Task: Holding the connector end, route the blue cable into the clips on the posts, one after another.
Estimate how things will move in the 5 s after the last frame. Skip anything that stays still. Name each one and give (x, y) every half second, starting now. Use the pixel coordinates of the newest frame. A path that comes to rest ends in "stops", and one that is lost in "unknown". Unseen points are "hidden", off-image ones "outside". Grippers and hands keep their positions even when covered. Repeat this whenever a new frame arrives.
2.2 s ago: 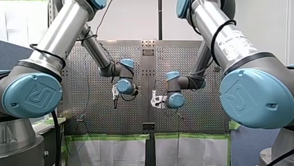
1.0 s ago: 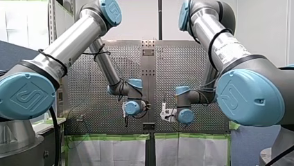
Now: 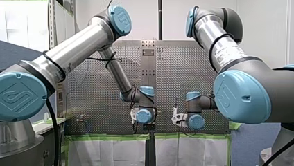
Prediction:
blue cable: (125, 90) (127, 89) (129, 89) (130, 89) stops
robot's left gripper: (155, 111) (159, 117) (165, 112) (168, 118) (169, 121) (169, 122) (173, 125) (178, 124) (179, 120) (178, 119) (175, 122)
robot's right gripper: (186, 120) (193, 121) (202, 120) (198, 119) (197, 119) (202, 124) (203, 123) (207, 122) (208, 120) (207, 119) (207, 118)

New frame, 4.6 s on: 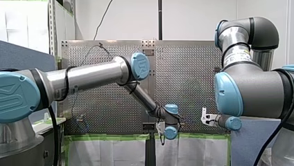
robot's left gripper: (177, 120) (175, 122) (177, 120) (173, 119) (170, 118) (169, 118) (167, 116) (169, 117) (172, 119) (176, 114) (175, 120)
robot's right gripper: (207, 119) (207, 117) (207, 115) (207, 112) (209, 110) (211, 112) (210, 112) (210, 113) stops

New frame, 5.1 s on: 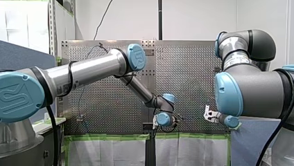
robot's left gripper: (176, 122) (179, 122) (180, 120) (180, 121) (178, 117) (176, 106) (173, 97) (169, 92) (163, 86) (160, 82) (156, 78)

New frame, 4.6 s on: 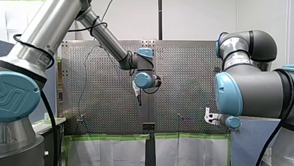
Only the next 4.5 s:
robot's left gripper: (159, 81) (155, 77) (145, 73) (137, 76) (132, 89) stops
robot's right gripper: (212, 118) (212, 112) (215, 105) (210, 93) (207, 94) stops

